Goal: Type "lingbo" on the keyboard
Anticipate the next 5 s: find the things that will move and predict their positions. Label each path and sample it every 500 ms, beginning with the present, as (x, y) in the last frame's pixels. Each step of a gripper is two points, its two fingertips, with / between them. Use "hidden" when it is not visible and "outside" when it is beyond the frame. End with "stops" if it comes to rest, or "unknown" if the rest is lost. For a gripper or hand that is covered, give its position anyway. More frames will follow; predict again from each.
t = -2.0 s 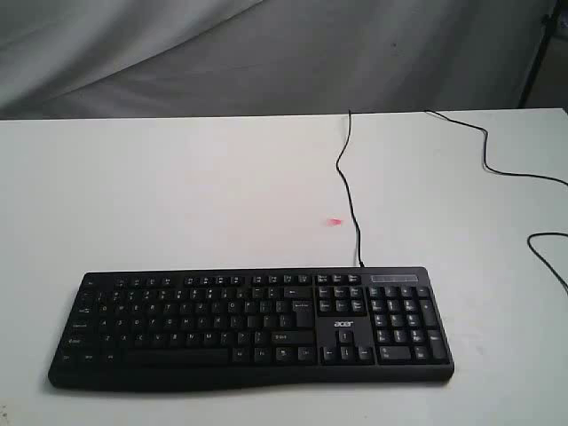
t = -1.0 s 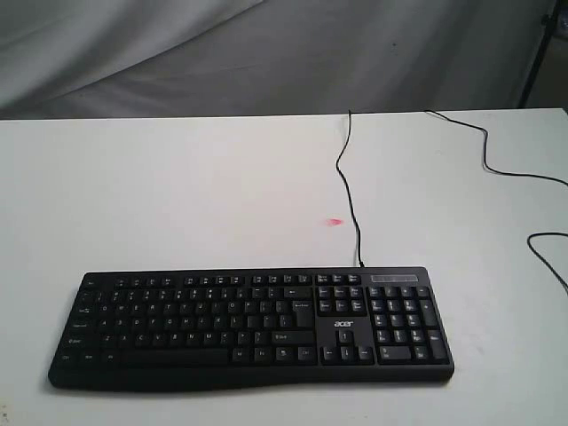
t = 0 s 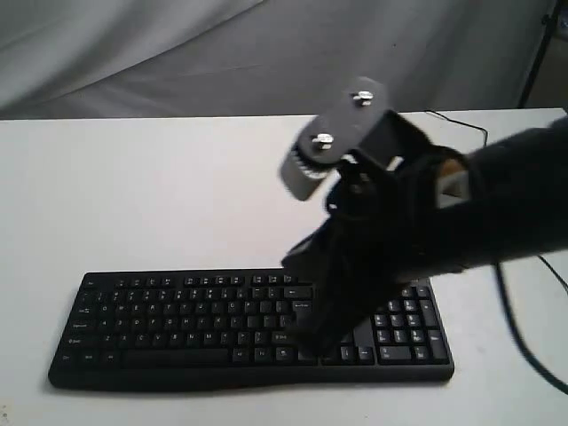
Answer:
robot's right gripper: (293, 271)/(293, 271) (198, 272)/(198, 272) (187, 290)/(187, 290) (225, 302)/(225, 302) (230, 310)/(230, 310) (223, 318)/(223, 318) (224, 319)/(224, 319) (228, 319)/(228, 319) (229, 322)/(229, 322) (228, 317)/(228, 317) (216, 304)/(216, 304)

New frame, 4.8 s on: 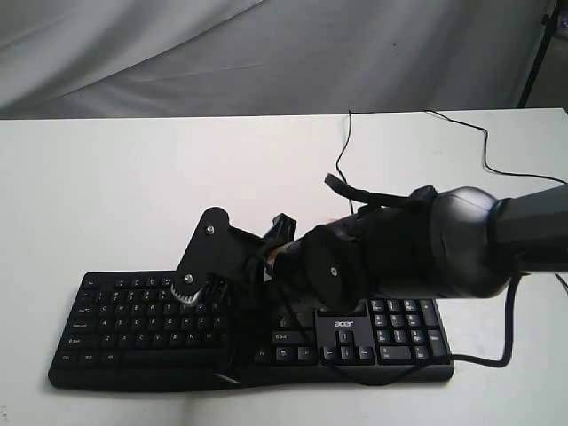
robot's right gripper: (224, 307)/(224, 307) (212, 307)/(212, 307) (212, 308)/(212, 308) (213, 309)/(213, 309) (209, 300)/(209, 300) (182, 329)/(182, 329) (184, 333)/(184, 333) (185, 345)/(185, 345) (178, 336)/(178, 336) (147, 312)/(147, 312) (157, 316)/(157, 316)

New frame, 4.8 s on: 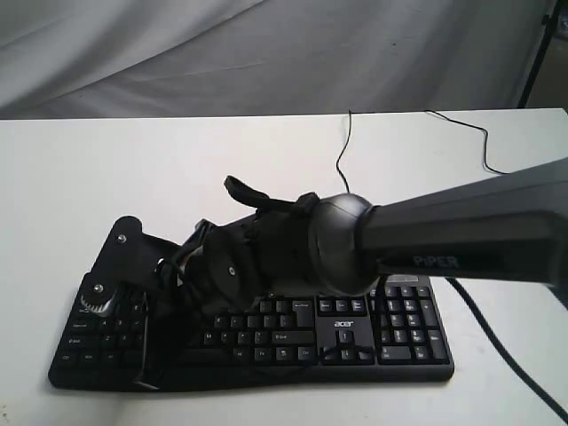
robot's right gripper: (150, 317)/(150, 317) (162, 324)/(162, 324) (163, 326)/(163, 326) (163, 327)/(163, 327) (164, 321)/(164, 321) (160, 324)/(160, 324) (165, 341)/(165, 341) (167, 344)/(167, 344) (159, 328)/(159, 328) (194, 287)/(194, 287) (218, 295)/(218, 295)

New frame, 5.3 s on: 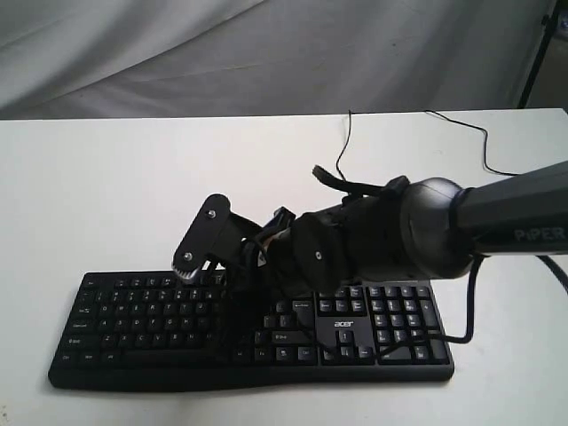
robot's right gripper: (223, 294)/(223, 294) (228, 292)/(228, 292) (225, 295)/(225, 295) (227, 302)/(227, 302) (225, 296)/(225, 296) (255, 273)/(255, 273) (397, 313)/(397, 313) (415, 313)/(415, 313) outside outside outside

